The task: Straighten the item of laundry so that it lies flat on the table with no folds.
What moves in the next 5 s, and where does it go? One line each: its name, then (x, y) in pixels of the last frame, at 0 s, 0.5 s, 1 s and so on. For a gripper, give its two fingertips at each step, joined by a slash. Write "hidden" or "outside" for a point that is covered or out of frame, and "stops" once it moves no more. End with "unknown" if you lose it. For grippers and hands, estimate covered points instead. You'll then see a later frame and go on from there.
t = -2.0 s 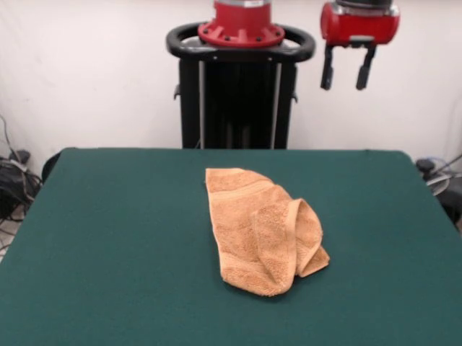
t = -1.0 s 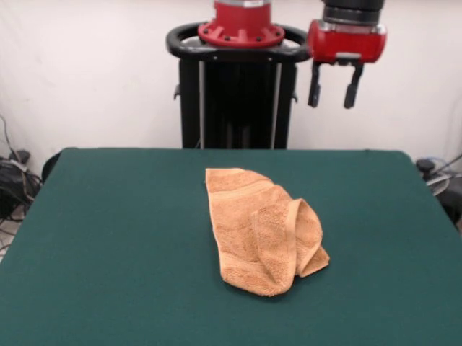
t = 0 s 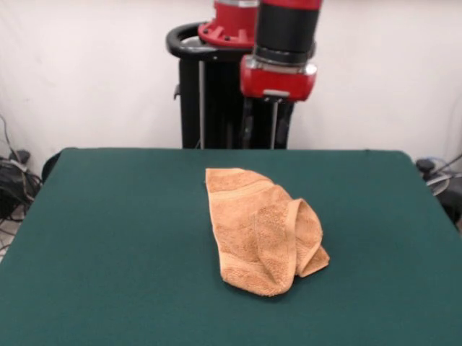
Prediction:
gripper: (273, 143)/(249, 140) (243, 168)/(219, 166) (237, 189)/(214, 187) (236, 193)/(215, 192) (236, 192)/(215, 192) (236, 189)/(215, 189) (226, 187)/(206, 187) (209, 186)/(190, 186) (208, 186)/(189, 186) (214, 177)/(195, 177) (226, 163)/(208, 164)

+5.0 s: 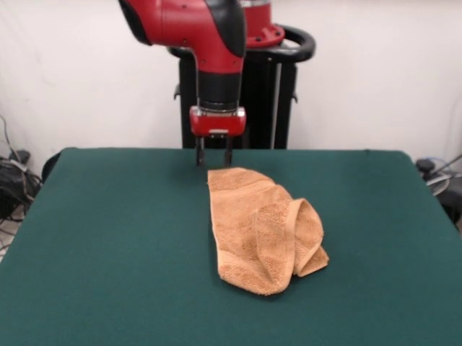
gripper: (224, 164)/(205, 165) (240, 162)/(222, 163) (250, 164)/(232, 165) (249, 164)/(232, 165) (246, 164)/(228, 165) (229, 154)/(210, 153) (235, 154)/(216, 154) (242, 157)/(223, 157) (246, 167)/(228, 168) (247, 175)/(229, 175) (246, 175)/(231, 176)

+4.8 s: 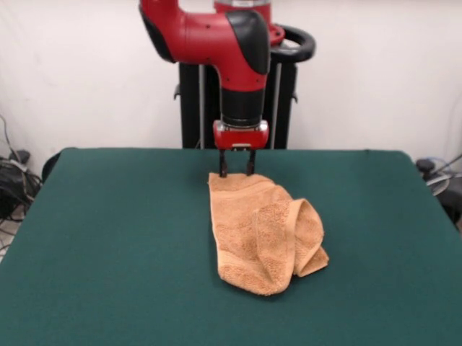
orange towel: (261, 234) (262, 234) (263, 233) (261, 229) (261, 222) (265, 219) (268, 213) (263, 202) (250, 172) (249, 165) (254, 167)
gripper: (247, 175)/(229, 175) (239, 177)/(239, 177) (239, 176)/(239, 176) (235, 161)/(235, 161) (234, 134)/(234, 134) (236, 122)/(236, 122) (246, 105)/(246, 105) (246, 90)/(246, 90) (247, 53)/(247, 53) (252, 39)/(252, 39) (263, 54)/(263, 54)

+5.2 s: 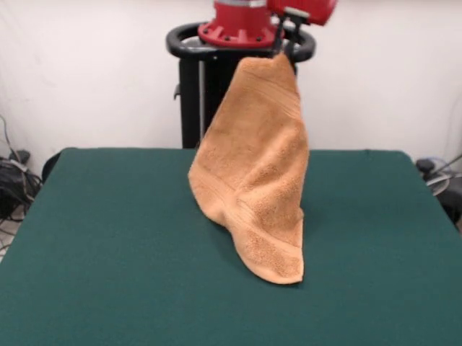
orange towel: (258, 169) (275, 169) (295, 163) (312, 163) (312, 173) (309, 175) (308, 177) (320, 168) (331, 156) (335, 154) (335, 155)
gripper: (276, 58)/(276, 58) (316, 71)/(316, 71) (343, 70)/(343, 70) (359, 68)/(359, 68) (342, 102)/(342, 102) (322, 103)/(322, 103) (311, 98)/(311, 98) (320, 91)/(320, 91) (331, 87)/(331, 87) (337, 84)/(337, 84) (341, 84)/(341, 84)

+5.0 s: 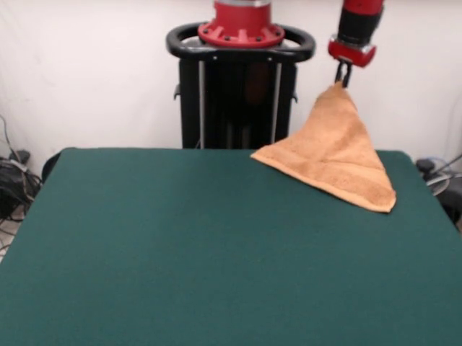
orange towel: (335, 155) (333, 154) (335, 164) stops
gripper: (341, 85)/(341, 85) (333, 87)/(329, 85) (333, 94)/(319, 87) (334, 99)/(319, 91) (337, 108)/(321, 101) (342, 119)/(326, 113) (349, 130)/(331, 125) (337, 149)/(317, 145) (328, 154)/(308, 153) (352, 156)/(333, 159) (370, 159)/(354, 164)

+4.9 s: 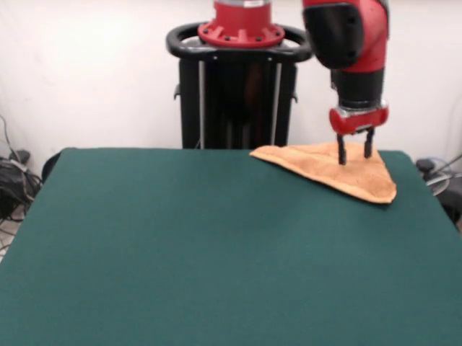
gripper: (361, 156)/(343, 161) (381, 164)/(366, 170) (382, 174)/(367, 179) (371, 179)/(370, 179) (371, 179)/(370, 179) (370, 180)/(369, 180) stops

